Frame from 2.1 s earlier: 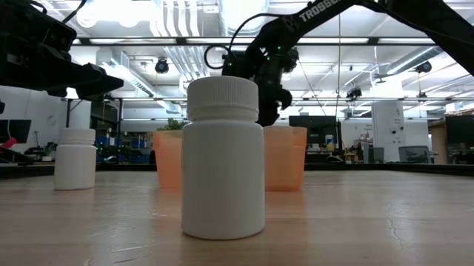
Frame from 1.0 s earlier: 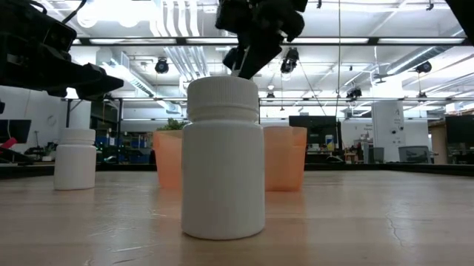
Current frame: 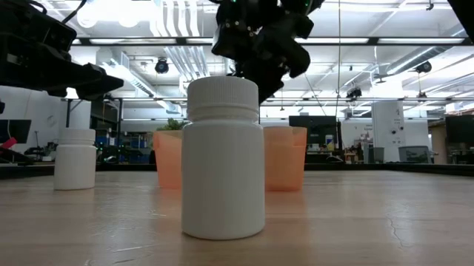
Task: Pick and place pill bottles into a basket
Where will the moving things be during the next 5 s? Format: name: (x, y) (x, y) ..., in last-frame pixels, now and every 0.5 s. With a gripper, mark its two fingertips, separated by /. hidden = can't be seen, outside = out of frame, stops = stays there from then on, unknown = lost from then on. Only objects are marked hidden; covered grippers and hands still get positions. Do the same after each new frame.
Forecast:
robot's right gripper: (235, 117)/(228, 121) (239, 135)/(233, 136) (242, 136)/(235, 138) (242, 137)/(235, 139) (242, 136)/(235, 138) (237, 125)/(230, 128) (239, 116)/(232, 120) (243, 110)/(231, 119) (251, 99)/(231, 111) (246, 64)/(215, 82) (242, 52)/(202, 75)

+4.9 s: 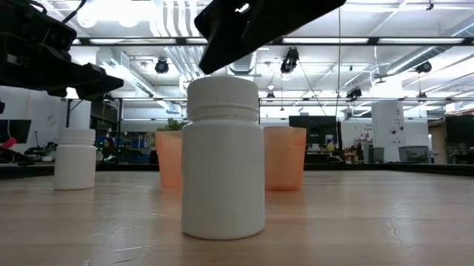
white pill bottle: (223, 157) (223, 157) (223, 157) (223, 157) (224, 157) (224, 157) (223, 157) (213, 153) (189, 116) (191, 97) (199, 85)
robot's right gripper: (246, 46)/(207, 70) (253, 48)/(207, 79) (239, 33)/(196, 70) (228, 33)/(181, 79) (233, 61)/(183, 95) (241, 111)/(194, 126) (223, 101)/(184, 117) (219, 105)/(192, 116) (179, 70)/(170, 84) (161, 51)/(161, 62) (176, 55)/(179, 63)

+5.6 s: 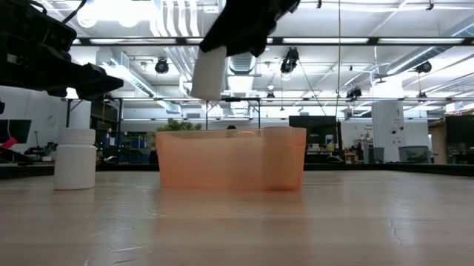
white pill bottle: (210, 71) (224, 96) (236, 119) (238, 137) (240, 148) (238, 148) (239, 154) stops
robot's right gripper: (203, 52)/(207, 60) (221, 84)/(224, 90) (229, 101)/(231, 105) (232, 116)/(233, 120) (228, 119)/(231, 125) (229, 129)/(231, 134) (227, 128)/(229, 133) (224, 124)/(227, 130) (214, 106)/(218, 113) (210, 97)/(214, 105) (213, 100)/(213, 105)

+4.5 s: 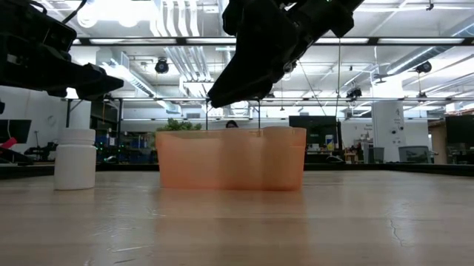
robot's right gripper: (210, 97)/(214, 105) (213, 100)/(213, 105) (221, 80)/(217, 89) (280, 55)/(275, 68) (311, 39)/(303, 52) (358, 8)/(340, 23) (363, 39)/(350, 51) (376, 39)/(362, 51) (378, 51)/(364, 60) (368, 86)/(360, 89) (368, 89)/(360, 90)

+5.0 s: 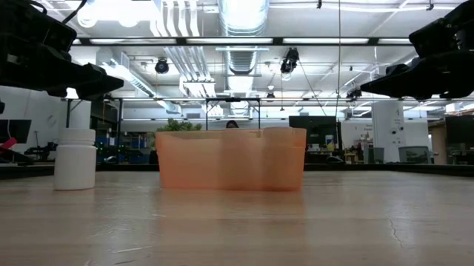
robot's left gripper: (119, 88)/(100, 83) (120, 84)/(101, 77) (121, 78)/(103, 68) (121, 79)/(102, 68) (122, 78)/(104, 64) (116, 40)/(90, 19) outside outside outside outside outside

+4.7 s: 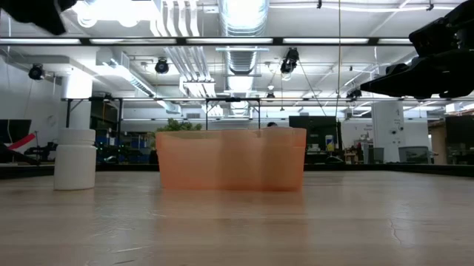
robot's left gripper: (57, 14)/outside outside outside outside outside outside outside outside outside outside (26, 65)/(23, 47)

